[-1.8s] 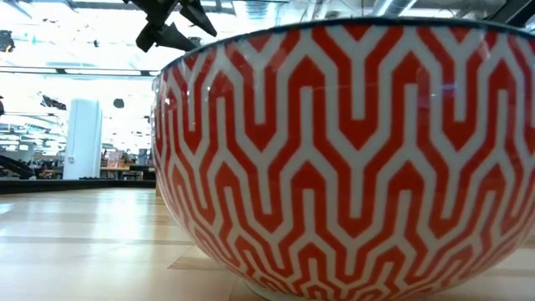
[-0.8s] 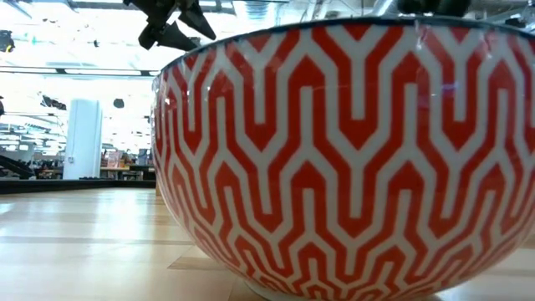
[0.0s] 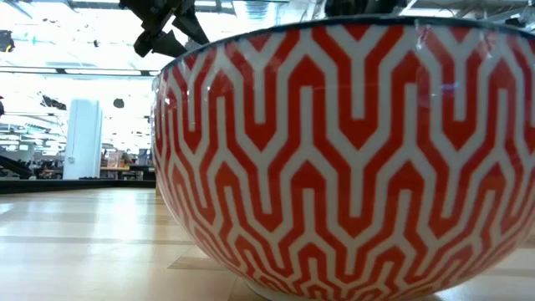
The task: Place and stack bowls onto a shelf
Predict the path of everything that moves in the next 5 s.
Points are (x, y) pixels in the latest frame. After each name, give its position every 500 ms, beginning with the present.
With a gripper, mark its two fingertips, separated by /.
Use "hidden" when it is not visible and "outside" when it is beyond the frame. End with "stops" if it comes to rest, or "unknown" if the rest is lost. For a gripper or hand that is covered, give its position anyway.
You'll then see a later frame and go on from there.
robot's left gripper: (197, 60)/(210, 47) (194, 64)/(207, 51) (193, 64)/(207, 52) (192, 64)/(207, 52) (193, 64)/(207, 50) (179, 58)/(190, 39) (180, 61)/(190, 42) (186, 64)/(196, 43) (187, 63)/(197, 42) (231, 71)/(243, 49) (276, 59)/(292, 37)
robot's right gripper: (335, 104)/(337, 105) (336, 118)/(338, 119) (332, 116)/(337, 118) (325, 99)/(333, 103) (330, 96)/(344, 103) (371, 47)/(384, 57) (447, 101)/(453, 111) (528, 184)/outside (529, 209)/outside (441, 183)/(442, 183) (351, 96)/(352, 97)

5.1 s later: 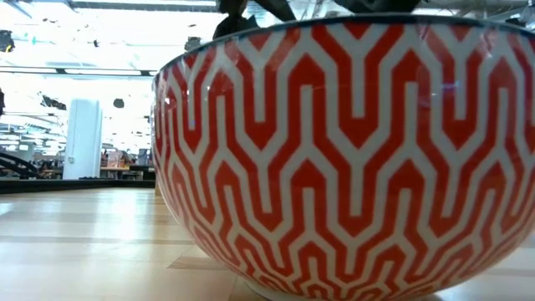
robot's left gripper: (279, 50)/(295, 29) (265, 54)/(280, 43) (272, 49)/(272, 49) (280, 34)/(281, 34) (304, 71)/(304, 70) (296, 85)/(297, 84) (293, 90)/(297, 88) (294, 90)/(302, 84) (279, 54)/(289, 48) (269, 30)/(277, 19) (227, 17)/(233, 2)
robot's right gripper: (341, 86)/(343, 87) (309, 54)/(311, 54) (306, 36)/(312, 37) outside outside/(386, 6) (375, 6)/(391, 17) (374, 6)/(391, 17) (375, 6)/(391, 17) (403, 51)/(419, 59) (498, 120)/(509, 135) outside

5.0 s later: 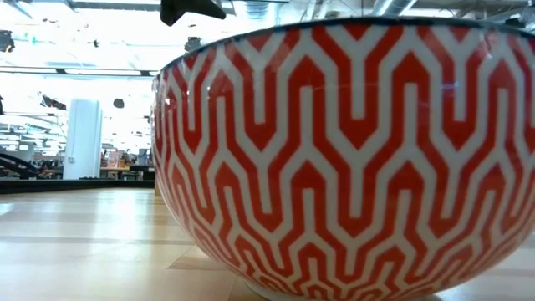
robot's left gripper: (227, 17)/(233, 2) (227, 16)/(232, 1) (227, 21)/(233, 8) (223, 26)/(231, 14) (217, 33)/(226, 21) (212, 39)/(220, 29) (212, 40)/(221, 30) (212, 38)/(221, 27) (210, 34)/(219, 22) (210, 32)/(219, 19) (238, 74)/(243, 59)
robot's right gripper: outside outside outside (339, 68)/(340, 70) (325, 86)/(326, 87) (326, 92)/(329, 93) (322, 82)/(333, 88) (318, 85)/(328, 90) (333, 80)/(343, 85) (336, 76)/(346, 81) (360, 56)/(371, 61)

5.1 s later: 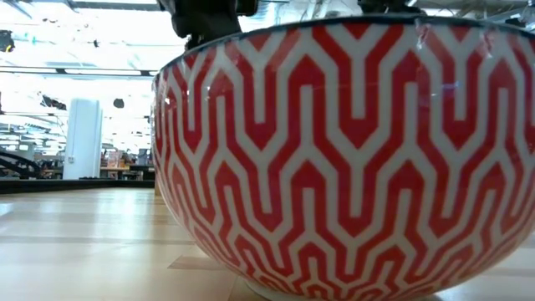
red and white patterned bowl: (354, 156) (354, 156) (345, 149) (307, 109) (295, 55) (304, 34) (316, 62) (313, 70) (313, 69) stops
robot's left gripper: (245, 82)/(249, 64) (267, 99)/(273, 71) (271, 133)/(275, 104) (271, 167)/(271, 166) (288, 51)/(288, 51) (287, 36)/(287, 36) (306, 54)/(306, 54) (300, 69)/(300, 69) (300, 69)/(302, 68) (296, 70)/(301, 66) (290, 41)/(296, 35)
robot's right gripper: (364, 56)/(374, 61) (367, 25)/(379, 35) outside/(403, 5) outside outside (386, 30)/(398, 35) (384, 42)/(396, 45) (389, 45)/(400, 48) (385, 46)/(396, 48) (382, 45)/(393, 48) (376, 29)/(384, 33)

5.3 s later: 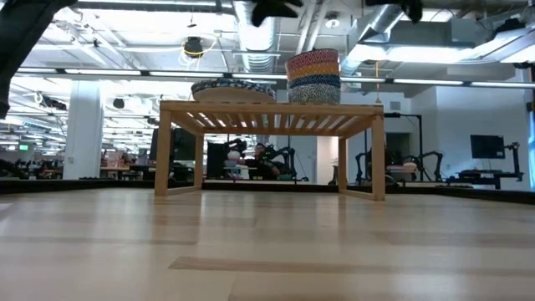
robot's left gripper: (295, 16)/(299, 7) outside outside (178, 4)/(178, 4) (167, 18)/(167, 18) (138, 27)/(138, 27) (123, 50)/(123, 50) (130, 61)/(130, 61) (131, 67)/(131, 67) (137, 107)/(137, 107) (137, 108)/(137, 108)
robot's right gripper: (363, 9)/(364, 15) outside outside outside outside (454, 17)/(453, 17) (452, 44)/(451, 44) (461, 63)/(460, 63) (457, 67)/(455, 69) stops

